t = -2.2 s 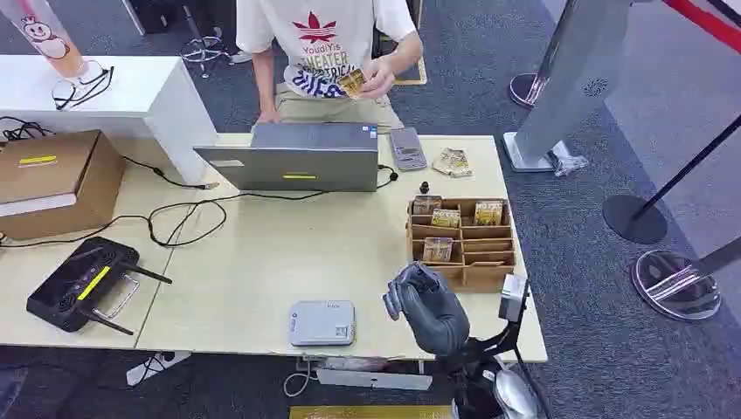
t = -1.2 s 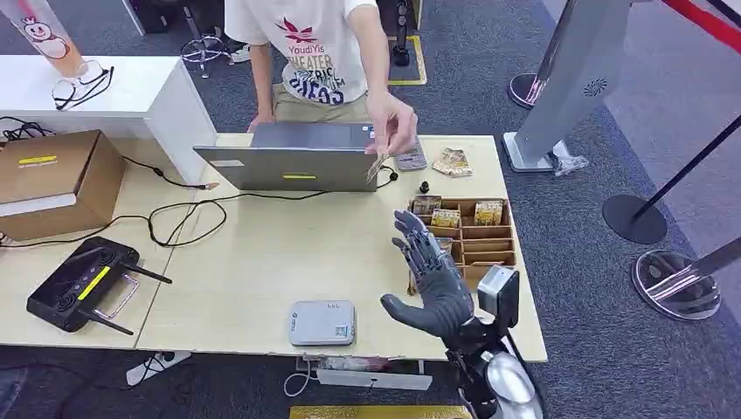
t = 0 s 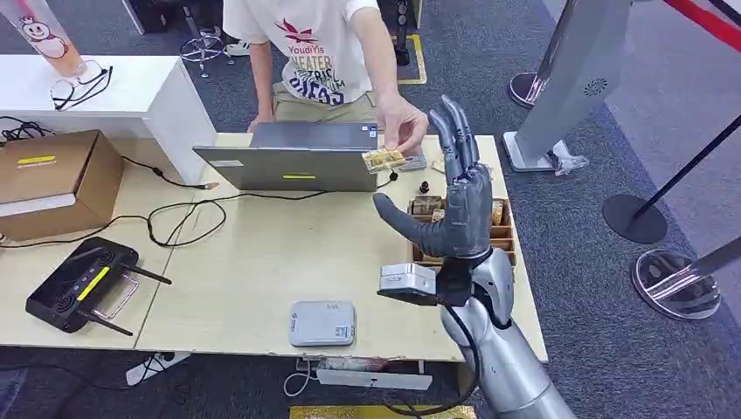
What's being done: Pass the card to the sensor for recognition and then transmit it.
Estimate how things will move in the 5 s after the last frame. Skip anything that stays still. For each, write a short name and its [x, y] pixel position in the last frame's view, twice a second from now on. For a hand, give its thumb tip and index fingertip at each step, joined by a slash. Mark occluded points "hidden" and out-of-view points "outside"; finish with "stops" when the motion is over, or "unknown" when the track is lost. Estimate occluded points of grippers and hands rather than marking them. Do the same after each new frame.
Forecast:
yellow hotel card: [383, 160] [379, 159] [367, 167] [370, 170] [378, 158] [379, 156] [380, 156] [361, 184] [341, 234] [322, 289] [319, 310]
robot hand: [376, 197]/[433, 112] [362, 194]/[379, 125] [362, 192]/[369, 122] [372, 190]/[374, 124] [378, 171]/[371, 152] [378, 164]/[377, 151] [378, 156]/[380, 141] [367, 177]/[372, 159] [345, 226]/[351, 207] [321, 279]/[326, 260] [316, 301]/[321, 281]
human hand on the right: [390, 148]/[398, 152] [387, 145]/[397, 149] [380, 150]/[390, 153] [382, 153]/[393, 156] [387, 138]/[402, 141] [395, 139]/[412, 141] [410, 130]/[421, 138] [411, 130]/[424, 156] [410, 130]/[423, 151] [410, 129]/[421, 139] [402, 119]/[411, 127]

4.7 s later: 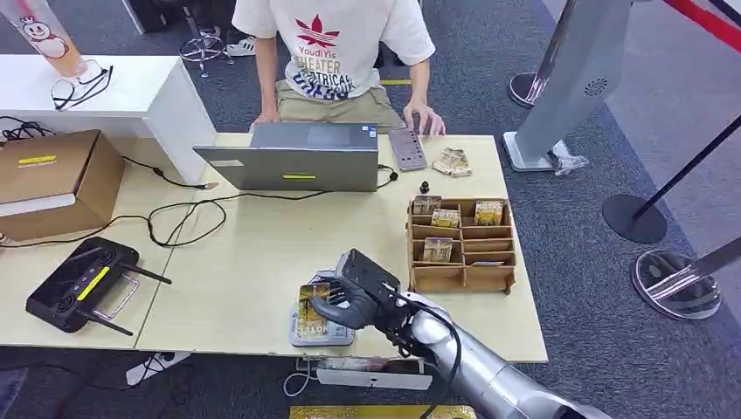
yellow hotel card: [314, 310] [322, 309] [325, 309] [328, 295] [332, 277] [337, 281] [337, 294] [329, 306] [327, 304] [327, 300] [328, 296]
robot hand: [311, 301]/[316, 281] [320, 301]/[324, 281] [324, 301]/[330, 282] [326, 288]/[331, 269] [333, 269]/[339, 250] [336, 274]/[342, 256] [336, 288]/[342, 270] [326, 299]/[331, 281] [324, 298]/[329, 280] [324, 293]/[329, 276] [325, 289]/[330, 272]
human hand on the right: [410, 128]/[420, 134] [397, 113]/[404, 122] [370, 119]/[377, 126] stops

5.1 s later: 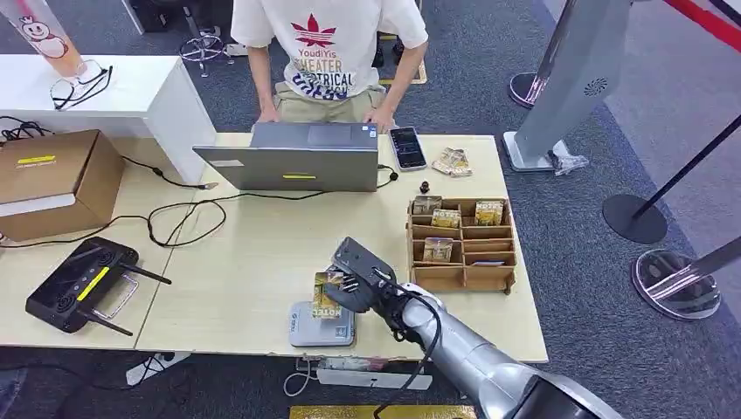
yellow hotel card: [328, 295] [335, 300] [337, 301] [339, 303] [341, 306] [342, 307] [336, 304] [330, 307] [332, 308] [341, 313] [349, 311]
gray card reader: [322, 323] [322, 323] [322, 323] [322, 323] [320, 325] [320, 325] [320, 327] [320, 329] [319, 330] [318, 338] [316, 344]
robot hand: [325, 288]/[330, 271] [330, 292]/[337, 274] [333, 293]/[339, 276] [336, 295]/[342, 279] [337, 299]/[343, 283] [337, 299]/[341, 281] [330, 302]/[330, 285] [324, 304]/[325, 288] [326, 305]/[326, 288] [335, 308]/[337, 289] [342, 304]/[345, 284]
human hand on the right: [365, 120]/[375, 130] [365, 120]/[375, 130] [365, 120]/[375, 130] [365, 120]/[375, 130] [369, 121]/[376, 131] [365, 118]/[369, 127] [368, 117]/[370, 126] [379, 114]/[377, 126] [378, 118]/[378, 128] stops
human hand on the left: [279, 119]/[270, 128] [279, 119]/[270, 128] [279, 119]/[270, 128] [279, 119]/[270, 128] [279, 119]/[270, 128] [281, 115]/[281, 123] [273, 115]/[276, 123] [258, 117]/[260, 127] [251, 126]/[252, 134] stops

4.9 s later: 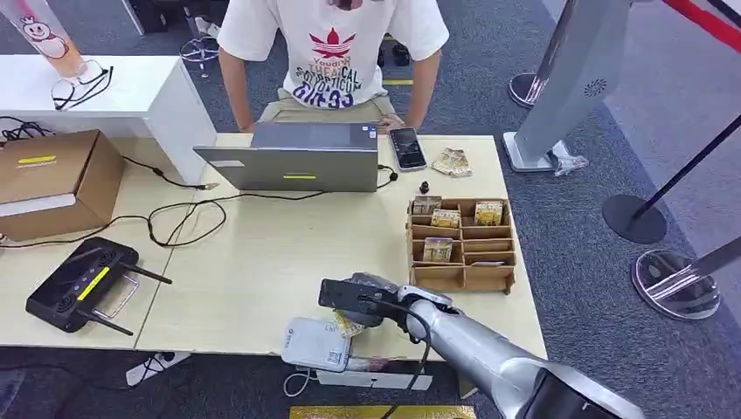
yellow hotel card: [348, 317] [351, 287] [351, 256] [370, 201] [410, 135] [425, 100] [405, 113] [394, 124] [405, 130] [445, 141] hidden
robot hand: [342, 310]/[345, 289] [344, 279]/[347, 260] [346, 249]/[354, 230] [374, 191]/[379, 172] [411, 130]/[415, 113] [423, 97]/[428, 82] [402, 110]/[406, 97] [390, 123]/[391, 109] [380, 140]/[384, 107] [371, 163]/[384, 89] [381, 148]/[416, 69]
human hand on the right: [382, 120]/[381, 130] [382, 120]/[381, 130] [382, 120]/[381, 130] [377, 122]/[377, 130] [396, 109]/[402, 106] [399, 107]/[410, 102] [386, 122]/[397, 126] [382, 130]/[394, 140] [401, 127]/[413, 142] [441, 132]/[451, 135] [438, 142]/[451, 146]

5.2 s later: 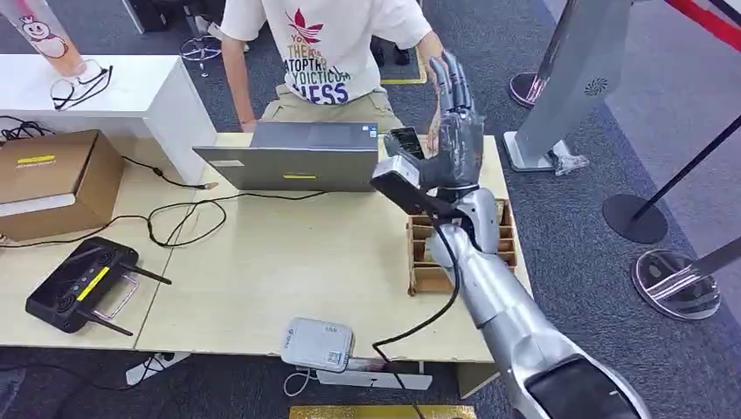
yellow hotel card: hidden [455, 156] [456, 157] [456, 157] [456, 157] [456, 157] [456, 157] [468, 157] [498, 157] [491, 209] [490, 211]
robot hand: [387, 138]/[432, 60] [455, 172]/[509, 104] [491, 220]/[542, 156] [489, 235]/[526, 180] [488, 250]/[511, 204] [486, 256]/[503, 215] [485, 257]/[501, 217] [484, 256]/[498, 219] [485, 255]/[494, 221] [489, 258]/[496, 231] [489, 259]/[496, 231]
human hand on the right: [432, 147]/[447, 153] [443, 161]/[465, 169] [394, 111]/[402, 117] [393, 119]/[401, 125] [393, 128]/[400, 132] [407, 137]/[415, 142] [432, 148]/[442, 153] [458, 148]/[469, 154] [486, 131]/[499, 141] [479, 196]/[494, 200] [464, 175]/[477, 181]

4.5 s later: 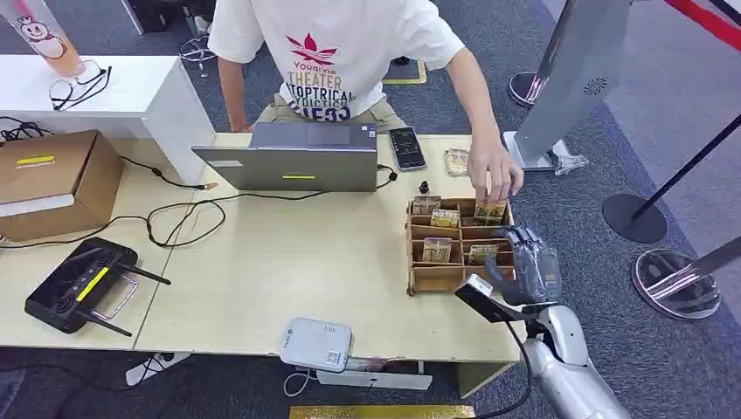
yellow hotel card: [491, 209] [490, 211] [489, 212] [489, 212] [489, 210] [489, 207] [489, 204] [490, 200] [485, 193] stops
wooden card organizer: [461, 244] [461, 244] [461, 244] [461, 244] [461, 242] [461, 238] [462, 235] [464, 231] stops
yellow hotel card: [484, 253] [484, 253] [484, 253] [484, 253] [483, 251] [483, 248] [484, 246] [487, 243] hidden hidden [564, 63]
robot hand: [489, 258]/[496, 231] [489, 259]/[496, 231] [489, 259]/[497, 230] [489, 256]/[493, 227] [491, 249]/[492, 227] [494, 245]/[494, 231] [496, 243]/[496, 230] [502, 236]/[502, 222] [521, 208]/[518, 193] [552, 144]/[550, 125] [594, 52]/[599, 24]
human hand on the right: [479, 196]/[494, 200] [464, 175]/[477, 181] [448, 155]/[460, 161] [414, 136]/[424, 142] [386, 130]/[394, 135] [382, 130]/[389, 135] [381, 130]/[388, 135] [382, 129]/[389, 135] [396, 131]/[405, 138] [440, 142]/[453, 151] [441, 135]/[455, 147]

